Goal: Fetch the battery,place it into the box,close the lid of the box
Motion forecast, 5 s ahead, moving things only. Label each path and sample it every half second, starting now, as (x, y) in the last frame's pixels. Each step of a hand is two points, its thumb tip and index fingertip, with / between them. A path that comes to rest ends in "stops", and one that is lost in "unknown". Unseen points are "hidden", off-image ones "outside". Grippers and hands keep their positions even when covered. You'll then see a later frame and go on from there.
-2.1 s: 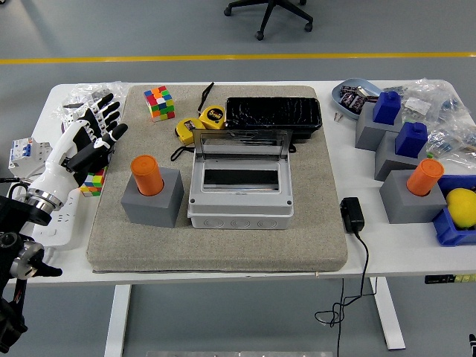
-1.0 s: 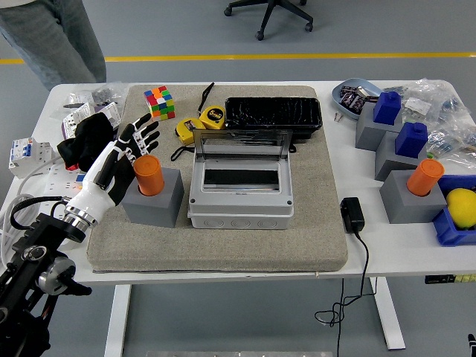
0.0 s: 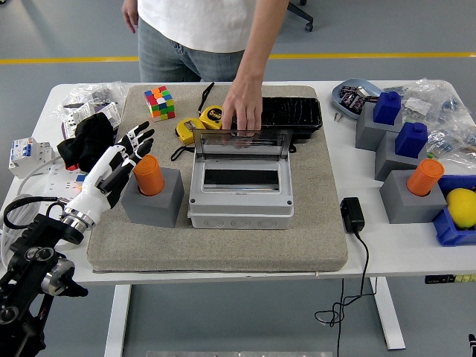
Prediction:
orange cylindrical battery: (148, 176) (148, 176) (148, 176) (148, 176) (152, 176) (150, 175) (148, 176) (147, 178) (148, 178) (145, 179) (135, 175)
gray block with round hole: (153, 197) (153, 197) (153, 197) (153, 197) (155, 197) (155, 197) (154, 198) (155, 200) (155, 200) (154, 201) (144, 203)
left robot hand: (151, 141)/(147, 123) (157, 154)/(142, 125) (167, 160)/(149, 126) (177, 168)/(153, 125) (186, 179)/(160, 129) (184, 177)/(166, 136) (182, 175)/(169, 145) (183, 174)/(169, 152) (184, 173)/(166, 160) (183, 174)/(160, 168) (171, 155)/(149, 158)
human hand on the right: (225, 134)/(240, 146) (225, 134)/(230, 150) stops
human hand on the left: (135, 25)/(134, 32) (165, 33)/(164, 41) (172, 41)/(170, 50) (170, 47)/(168, 55) (167, 48)/(165, 56) (165, 48)/(164, 57) (166, 48)/(165, 57) (167, 49)/(165, 57) (167, 50)/(166, 58) (168, 46)/(167, 54) outside

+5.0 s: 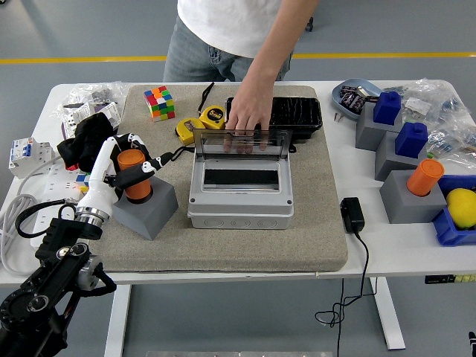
orange cylindrical battery: (135, 175) (132, 150) (174, 119) (201, 130) (198, 137) (188, 138) (177, 139) (187, 164) (216, 168) (232, 164) (233, 151)
left robot hand: (171, 155)/(149, 158) (173, 133)/(149, 137) (224, 127)/(195, 116) (253, 145)/(221, 129) (248, 152)/(217, 137) (241, 150)/(210, 137) (234, 145)/(204, 134) (243, 155)/(216, 147) (271, 156)/(245, 152) (286, 153)/(260, 149) (283, 138)/(259, 134)
human hand on the right: (227, 134)/(228, 152) (227, 134)/(228, 152) (227, 134)/(228, 152) (229, 134)/(228, 152) (228, 133)/(228, 151) (228, 127)/(228, 150) (228, 116)/(230, 149) (229, 117)/(230, 147) (230, 121)/(230, 147) stops

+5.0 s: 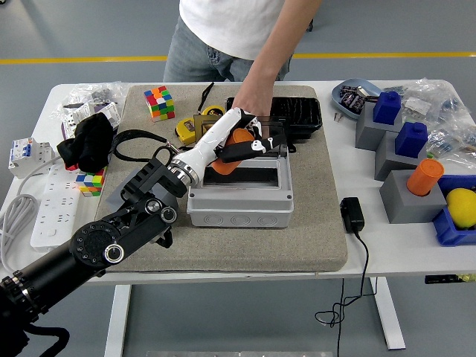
orange cylindrical battery: (233, 151) (236, 161) (238, 167) (241, 176) (247, 178) (250, 177) stops
tinted transparent box lid: (240, 135) (241, 139) (241, 140) (241, 140) (241, 140) (241, 140) (241, 141) (242, 142) (241, 140) (241, 140) (243, 148)
left robot hand: (283, 138)/(259, 134) (288, 152)/(262, 146) (291, 162)/(266, 154) (292, 170)/(277, 156) (296, 177)/(289, 164) (292, 145)/(305, 148) (271, 113)/(285, 122) (242, 101)/(238, 101) (237, 124)/(223, 109) (240, 137)/(220, 120) (251, 154)/(230, 134)

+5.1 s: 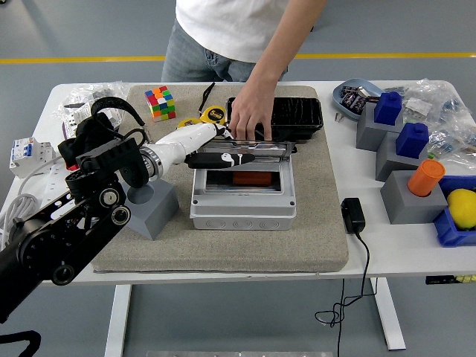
tinted transparent box lid: (244, 150) (247, 153) (247, 160) (247, 171) (246, 177) stops
left robot hand: (254, 158)/(232, 137) (264, 160)/(244, 140) (270, 174)/(249, 156) (272, 184)/(252, 171) (222, 128)/(209, 117) (141, 29)/(138, 21) (39, 47)/(68, 40) (34, 76)/(46, 67) (29, 79)/(31, 68) (15, 71)/(21, 61) (15, 71)/(27, 66)
human hand on the right: (230, 128)/(233, 148) (233, 128)/(234, 150) (233, 128)/(233, 150) (232, 127)/(232, 150) (158, 89)/(162, 106) (37, 25)/(46, 31) outside outside outside outside outside

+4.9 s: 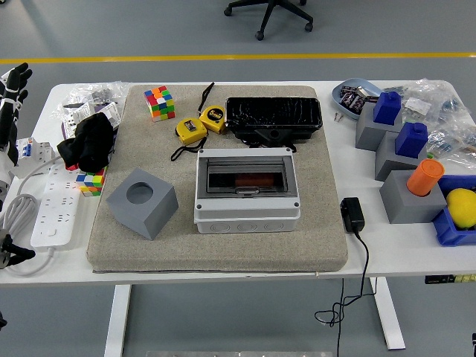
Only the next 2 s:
left robot hand: (15, 71)/(27, 65) (14, 74)/(28, 69) (21, 76)/(31, 72) stops

